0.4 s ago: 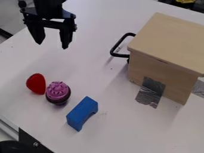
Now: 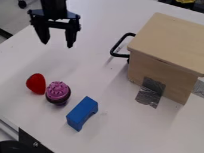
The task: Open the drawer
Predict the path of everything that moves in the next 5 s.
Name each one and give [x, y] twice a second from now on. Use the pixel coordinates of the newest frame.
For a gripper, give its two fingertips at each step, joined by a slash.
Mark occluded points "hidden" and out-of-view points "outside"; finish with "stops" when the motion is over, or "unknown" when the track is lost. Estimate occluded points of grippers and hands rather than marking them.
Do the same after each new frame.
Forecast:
wooden drawer with red front and black handle: [164, 57] [164, 57] [164, 57] [164, 57] [164, 57] [164, 57] [164, 57] [164, 57] [158, 54] [151, 51] [143, 48]
black robot gripper: [45, 44]/[69, 48] [63, 40]/[86, 44] [81, 36]/[102, 41] [95, 31]/[115, 36] [99, 30]/[120, 35] [102, 38]/[122, 44] [101, 45]/[121, 50] [102, 54]/[116, 59] [98, 54]/[109, 57] [93, 50]/[102, 53] [88, 47]/[94, 48]

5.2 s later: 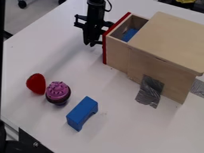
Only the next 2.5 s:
black robot gripper: [86, 45]/[91, 47] [82, 42]/[95, 45] [81, 40]/[97, 44] [84, 41]/[95, 44] [84, 42]/[93, 45] [84, 43]/[91, 45]

